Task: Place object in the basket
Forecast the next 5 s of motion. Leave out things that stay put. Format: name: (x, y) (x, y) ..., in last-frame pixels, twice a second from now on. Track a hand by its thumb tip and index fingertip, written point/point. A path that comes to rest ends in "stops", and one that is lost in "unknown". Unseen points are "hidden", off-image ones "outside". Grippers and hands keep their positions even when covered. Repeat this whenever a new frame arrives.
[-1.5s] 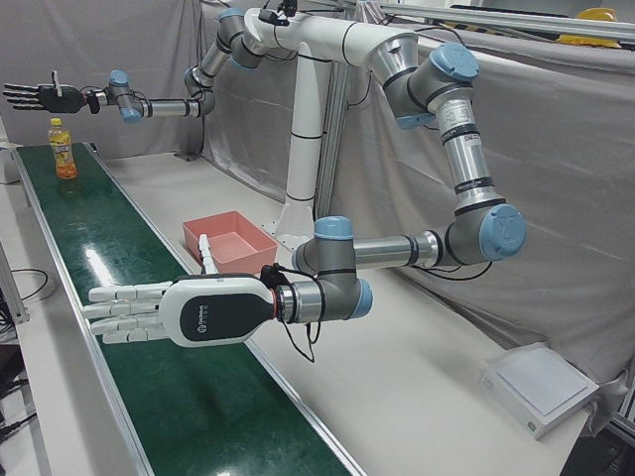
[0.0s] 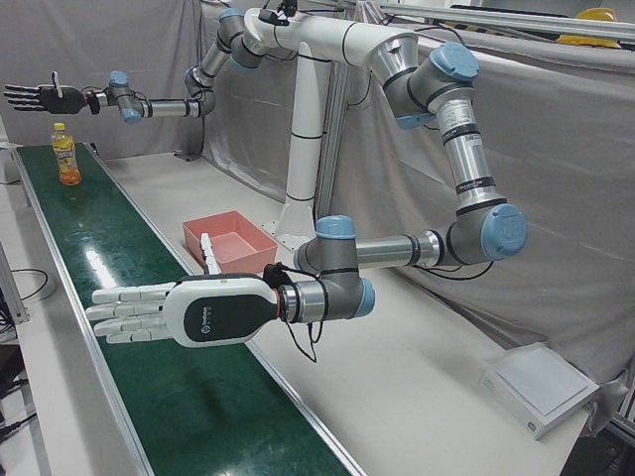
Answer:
orange drink bottle with yellow cap: (65, 156) (67, 158) (68, 160) (70, 162) (71, 164) (72, 166) (74, 168) (75, 171) (76, 173) (78, 175) (79, 177)
right robot hand (white): (204, 234)/(93, 297) (206, 232)/(95, 293) (210, 233)/(100, 294) (217, 236)/(108, 301) (223, 240)/(117, 307) (227, 240)/(122, 307) (229, 239)/(124, 303) (230, 238)/(125, 301) stops

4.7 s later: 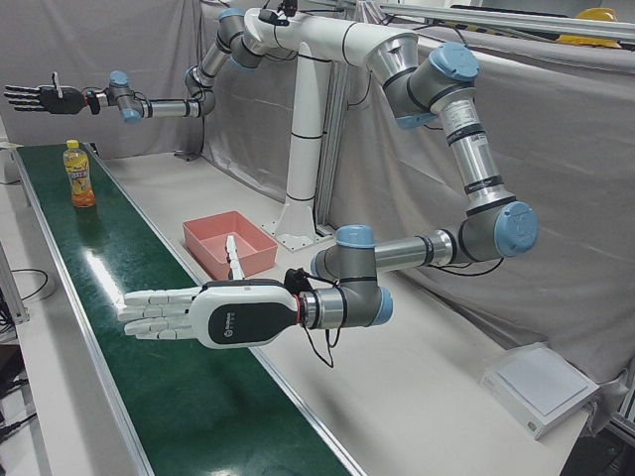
orange drink bottle with yellow cap: (78, 176) (80, 178) (82, 180) (83, 183) (85, 185) (86, 188) (88, 190) (89, 192) (91, 195) (93, 198) (95, 201)
right robot hand (white): (230, 237)/(125, 298) (232, 236)/(127, 298) (234, 235)/(129, 297) (236, 237)/(131, 300) (232, 240)/(127, 305) (223, 239)/(117, 308) (216, 238)/(108, 310) stops

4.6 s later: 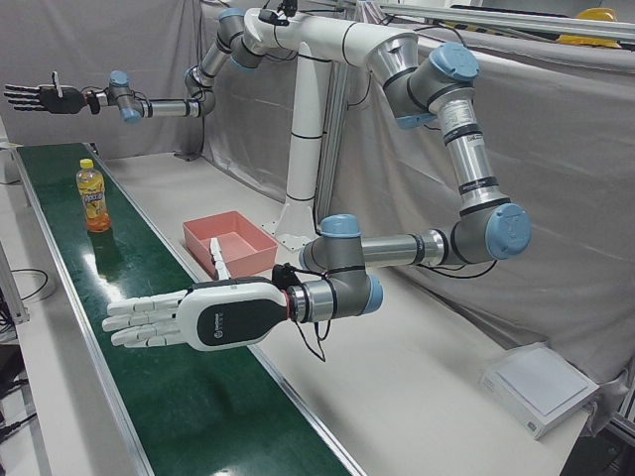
orange drink bottle with yellow cap: (93, 198) (95, 201) (97, 204) (99, 207) (101, 210) (103, 213) (105, 217) (107, 220) (109, 223) (111, 227) (114, 231)
right robot hand (white): (214, 239)/(107, 308) (215, 239)/(108, 309) (215, 240)/(109, 311) (215, 240)/(109, 311) (215, 240)/(109, 311) (215, 239)/(108, 309) (214, 238)/(107, 308) (213, 237)/(106, 307) (200, 233)/(93, 293) (186, 228)/(79, 279) (178, 224)/(72, 269)

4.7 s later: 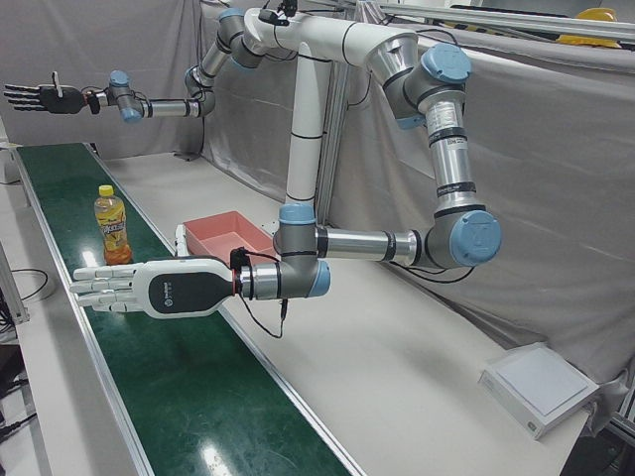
orange drink bottle with yellow cap: (112, 228) (115, 232) (117, 237) (120, 241) (123, 245) (125, 249) (128, 253) (137, 248) (152, 232) (167, 215) (184, 209)
right robot hand (white): (181, 226)/(74, 274) (177, 223)/(71, 266) (173, 219)/(68, 258) (168, 219)/(65, 256) (164, 220)/(62, 257) (159, 221)/(59, 258) (160, 223)/(63, 259) (165, 220)/(78, 252) (174, 209)/(105, 233) (182, 198)/(132, 214) (195, 188)/(152, 200)

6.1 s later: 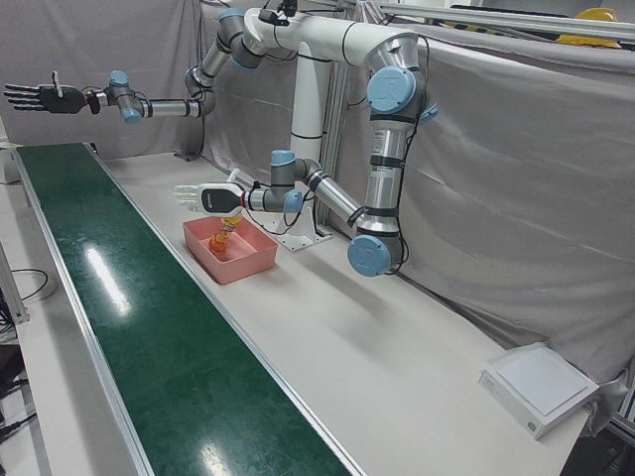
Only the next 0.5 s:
orange drink bottle with yellow cap: (225, 230) (241, 247)

